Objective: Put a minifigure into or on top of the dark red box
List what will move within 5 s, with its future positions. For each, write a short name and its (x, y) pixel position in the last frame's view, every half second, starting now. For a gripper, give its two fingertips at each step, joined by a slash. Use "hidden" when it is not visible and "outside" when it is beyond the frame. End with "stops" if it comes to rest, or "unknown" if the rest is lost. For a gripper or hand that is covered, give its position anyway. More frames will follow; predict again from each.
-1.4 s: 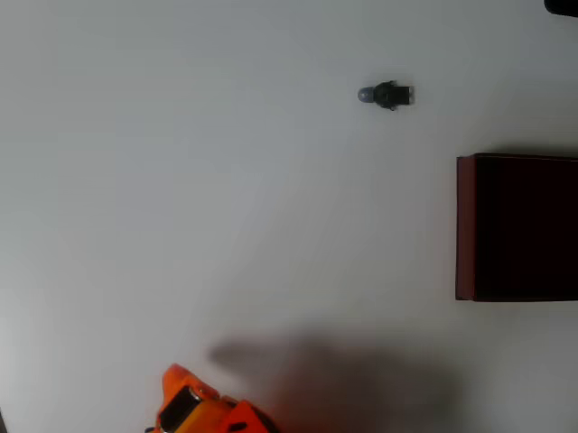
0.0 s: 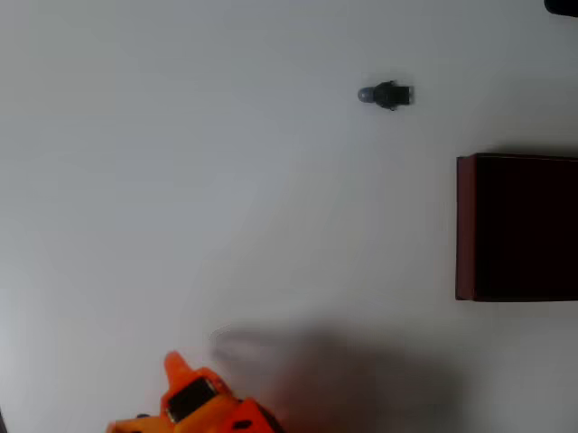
gripper: (183, 364)/(179, 360) (186, 327)/(182, 297) (226, 263)/(227, 219) (312, 191)/(315, 149) (352, 153)/(349, 116) (388, 133)/(384, 100) (408, 101)/(408, 66) (391, 106)/(391, 72) (405, 108)/(406, 75) (402, 110)/(403, 79) (403, 109)/(403, 92)

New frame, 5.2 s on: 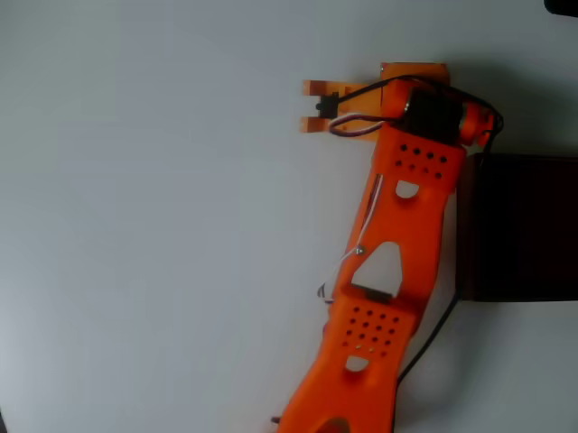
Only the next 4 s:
gripper: (403, 108)/(403, 96) (436, 120)/(437, 110) (538, 214)/(545, 206) (522, 256)/(539, 244) (511, 259)/(538, 232) (273, 302)/(276, 280) (179, 349)/(177, 346) (178, 366)/(178, 366) (174, 370)/(174, 370)

